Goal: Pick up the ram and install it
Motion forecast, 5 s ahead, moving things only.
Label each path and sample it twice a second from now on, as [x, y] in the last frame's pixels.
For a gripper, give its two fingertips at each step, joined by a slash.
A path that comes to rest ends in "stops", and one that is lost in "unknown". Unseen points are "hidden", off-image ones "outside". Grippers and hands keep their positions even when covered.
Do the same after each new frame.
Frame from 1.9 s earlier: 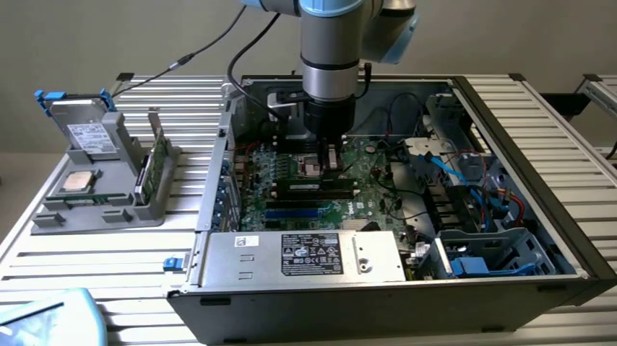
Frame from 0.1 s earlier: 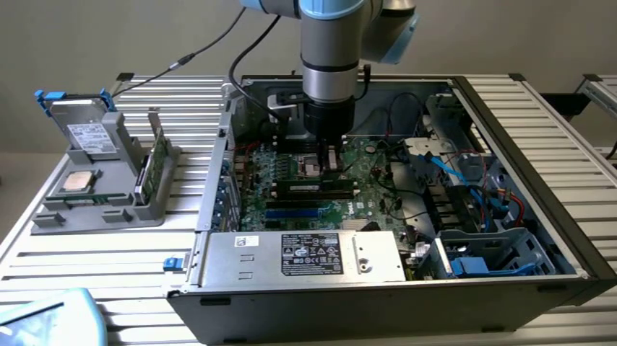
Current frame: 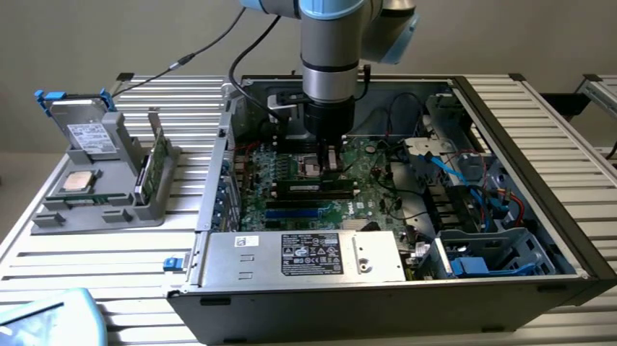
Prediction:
gripper: [325, 185]/[326, 187] [325, 186]/[325, 187] [325, 186]/[325, 187] [325, 186]/[325, 188] [325, 186]/[325, 188] [325, 187]/[325, 188] [325, 187]/[325, 189] [324, 184]/[326, 191] [324, 181]/[326, 194] [324, 175]/[327, 191] [323, 171]/[326, 187]

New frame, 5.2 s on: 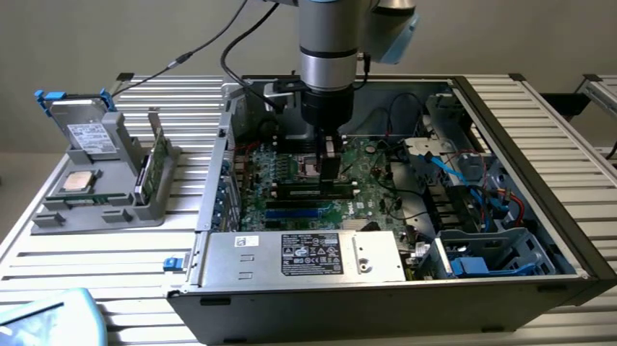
gripper: [322, 171]/[325, 187] [320, 171]/[323, 188] [318, 172]/[320, 187] [318, 178]/[319, 183] [319, 180]/[319, 180] [319, 180]/[319, 180] [319, 180]/[319, 180] [320, 180]/[320, 180] [332, 180]/[332, 180] [336, 181]/[336, 181] [335, 184]/[335, 184]

